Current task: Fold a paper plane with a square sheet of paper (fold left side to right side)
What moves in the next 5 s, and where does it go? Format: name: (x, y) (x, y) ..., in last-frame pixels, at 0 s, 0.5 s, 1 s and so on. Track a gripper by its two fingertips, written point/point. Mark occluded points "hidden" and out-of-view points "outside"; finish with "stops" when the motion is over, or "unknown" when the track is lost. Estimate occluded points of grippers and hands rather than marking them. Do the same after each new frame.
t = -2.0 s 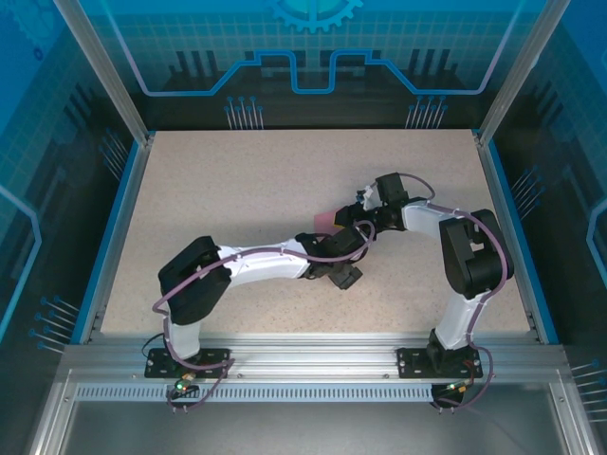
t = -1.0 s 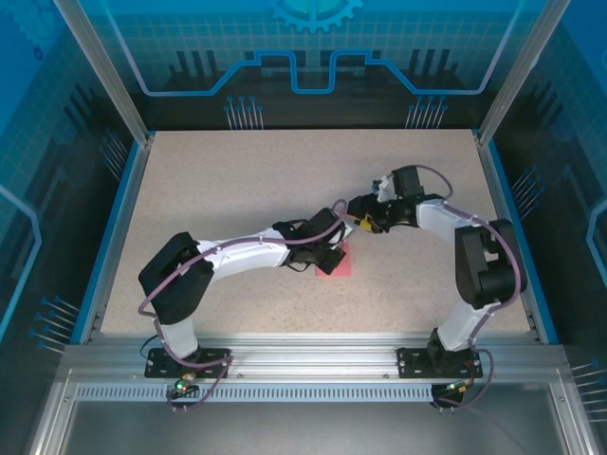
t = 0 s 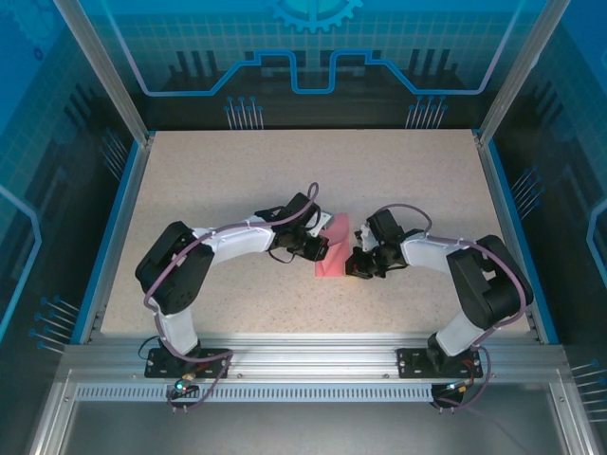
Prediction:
robot's right gripper: (346, 273)/(346, 273) (348, 273)/(348, 273) (348, 273)/(348, 273) (348, 273)/(348, 273) (348, 273)/(348, 273) (348, 273)/(348, 273) (345, 264)/(345, 264) (330, 242)/(330, 242) (330, 250)/(330, 250) stops

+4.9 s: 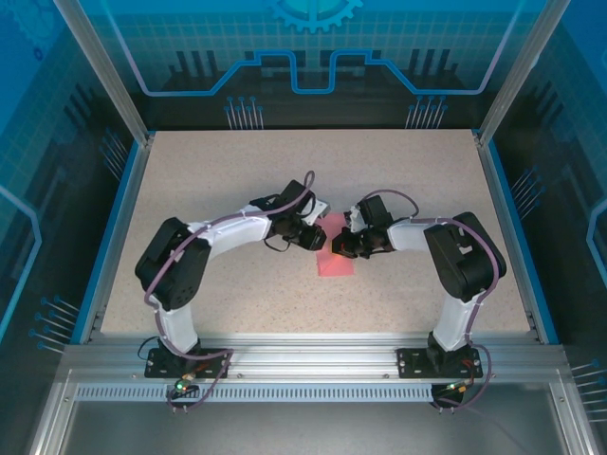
robot's left gripper: (316, 241)/(321, 244) (326, 267)/(330, 268) (326, 270)/(330, 271) stops
robot's right gripper: (332, 251)/(332, 251) (332, 251)/(332, 251) (332, 251)/(332, 251) (332, 251)/(332, 251) (332, 251)/(332, 251) (333, 252)/(333, 252) (328, 259)/(328, 259) (330, 261)/(330, 261) (337, 252)/(337, 252) (347, 245)/(347, 245) (358, 238)/(358, 238)

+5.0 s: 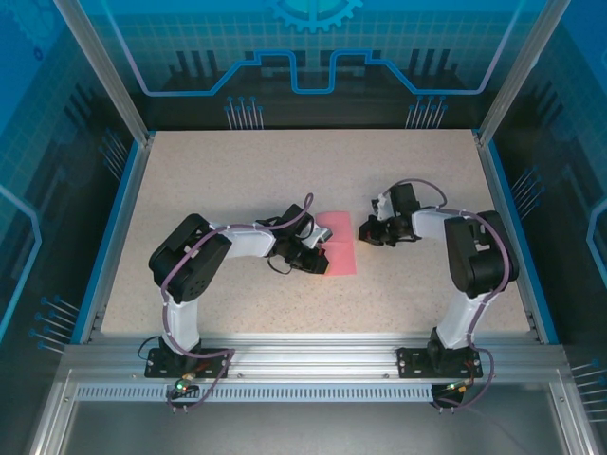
pink sheet of paper: (336, 244) (336, 244) (336, 244) (336, 244) (336, 245) (337, 245) (337, 245) (337, 245) (337, 244) (336, 243) (340, 227)
robot's left gripper: (326, 272)/(326, 272) (326, 272)/(326, 272) (331, 265)/(331, 265) (332, 267)/(332, 267) (325, 273)/(325, 273) (317, 277)/(317, 277) (307, 265)/(316, 266) (319, 249)/(329, 251) (320, 249)/(321, 250) (318, 249)/(321, 249) (294, 231)/(314, 229)
robot's right gripper: (358, 238)/(358, 238) (336, 249)/(336, 249) (336, 253)/(336, 253) (336, 253)/(336, 253) (337, 254)/(337, 254) (337, 255)/(337, 255) (338, 235)/(348, 238) (350, 244)/(368, 250) (343, 249)/(358, 254) (330, 247)/(338, 250) (340, 231)/(340, 231)

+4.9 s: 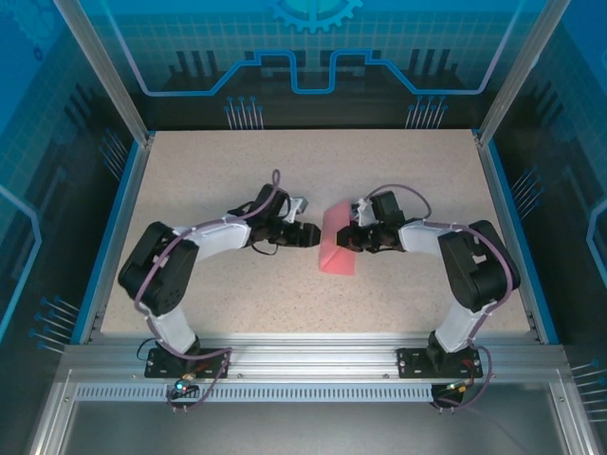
pink sheet of paper: (338, 239) (348, 182) (341, 159) (326, 162) (323, 174) (317, 203) (297, 239) (297, 243) (311, 240) stops
robot's left gripper: (302, 239)/(319, 240) (288, 203)/(306, 198) (315, 174)/(324, 175) (322, 176)/(325, 177) (321, 179)/(321, 179) (317, 210)/(317, 210) (288, 239)/(288, 239) (295, 249)/(295, 249) (310, 246)/(321, 249) (306, 228)/(323, 226) (280, 246)/(298, 240)
robot's right gripper: (335, 242)/(335, 242) (352, 195)/(352, 195) (335, 170)/(336, 170) (327, 174)/(328, 173) (333, 177)/(335, 176) (375, 194)/(399, 194) (402, 218)/(434, 223) (398, 221)/(431, 227) (393, 228)/(424, 235) (378, 234)/(399, 240) (334, 227)/(342, 229)

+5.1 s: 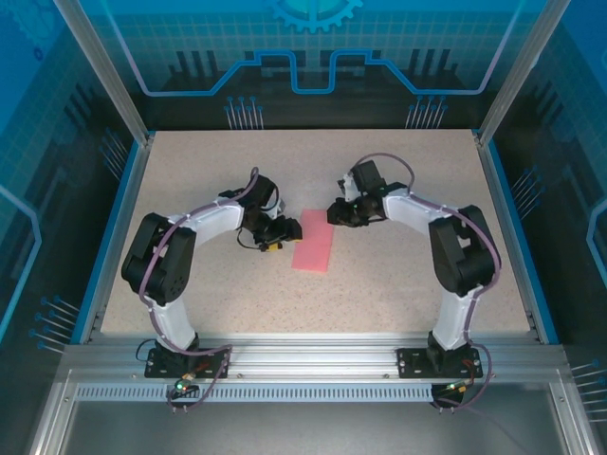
robot's left gripper: (281, 247)/(299, 240) (286, 251)/(303, 243) (293, 251)/(308, 244) (300, 249)/(301, 248) (305, 249)/(305, 249) (307, 250)/(307, 250) (307, 250)/(307, 250) (296, 251)/(304, 245) (315, 224)/(318, 222) (324, 238)/(326, 237) (324, 238)/(326, 238)
robot's right gripper: (329, 220)/(334, 221) (327, 222)/(330, 223) (327, 223)/(330, 223) (325, 221)/(331, 221) (331, 226)/(345, 223) (313, 276)/(328, 261) (309, 269)/(317, 260) (315, 264)/(315, 264) (315, 265)/(315, 265) (317, 266)/(317, 266) (329, 258)/(329, 258)

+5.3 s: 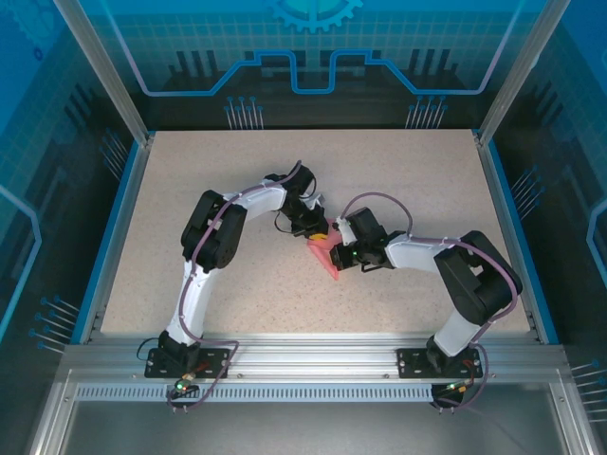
robot's left gripper: (324, 239)/(326, 238) (324, 239)/(326, 238) (324, 239)/(327, 238) (314, 226)/(323, 224) (319, 239)/(323, 239) (323, 252)/(326, 252) (320, 256)/(322, 256) stops

